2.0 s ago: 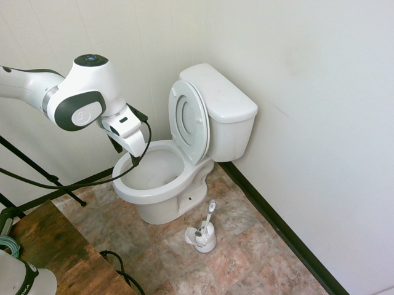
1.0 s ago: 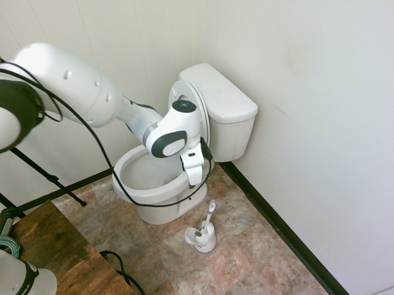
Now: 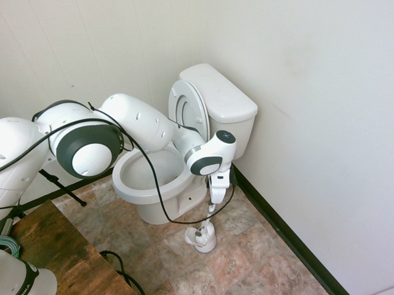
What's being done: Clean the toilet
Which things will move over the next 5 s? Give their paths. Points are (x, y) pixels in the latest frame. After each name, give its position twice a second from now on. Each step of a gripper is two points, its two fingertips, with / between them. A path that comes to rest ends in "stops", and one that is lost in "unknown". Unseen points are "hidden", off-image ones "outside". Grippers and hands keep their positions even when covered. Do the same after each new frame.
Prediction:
white toilet brush: (205, 226) (205, 226) (205, 226) (205, 226) (205, 226) (205, 226) (204, 227) (203, 230) (203, 229) (202, 225) (198, 200)
robot gripper: (211, 205)/(208, 187) (212, 209)/(209, 193) (213, 212)/(211, 197) (215, 214)/(213, 199) (214, 213)/(213, 202) (214, 211)/(214, 205) (211, 214)/(211, 210) (206, 220)/(206, 216) (203, 219)/(203, 214) (201, 213)/(201, 208) (193, 181)/(193, 176)

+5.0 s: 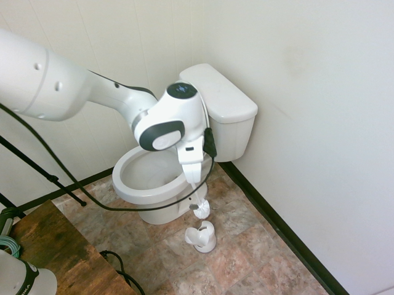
white toilet brush: (198, 200) (177, 180) (161, 163) (152, 152) (155, 154) (158, 156) (160, 159) (158, 165) (157, 171) (165, 170) (168, 165)
robot gripper: (193, 181)/(193, 176) (166, 160)/(166, 155) (146, 142)/(146, 138) (136, 132)/(136, 127) (140, 134)/(140, 129) (144, 135)/(144, 131) (146, 139)/(146, 134) (143, 147)/(143, 143) (140, 155)/(140, 151) (157, 153)/(157, 149) (164, 142)/(164, 138)

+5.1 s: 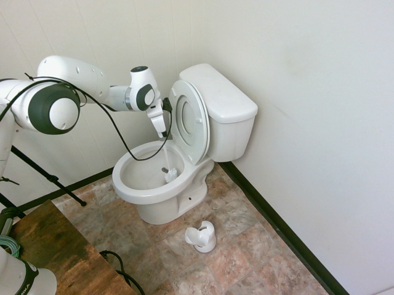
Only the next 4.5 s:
white toilet brush: (169, 163) (165, 159) (161, 155) (165, 162) (183, 187) (193, 202) (194, 212) (197, 220) (201, 224) (204, 226)
robot gripper: (165, 139)/(164, 135) (159, 133)/(160, 129) (154, 128)/(156, 124) (157, 134)/(160, 129) (178, 160)/(181, 156) (193, 180)/(195, 176) (196, 192)/(199, 188) (201, 201)/(203, 197) (206, 206)/(208, 202) (209, 210)/(212, 206)

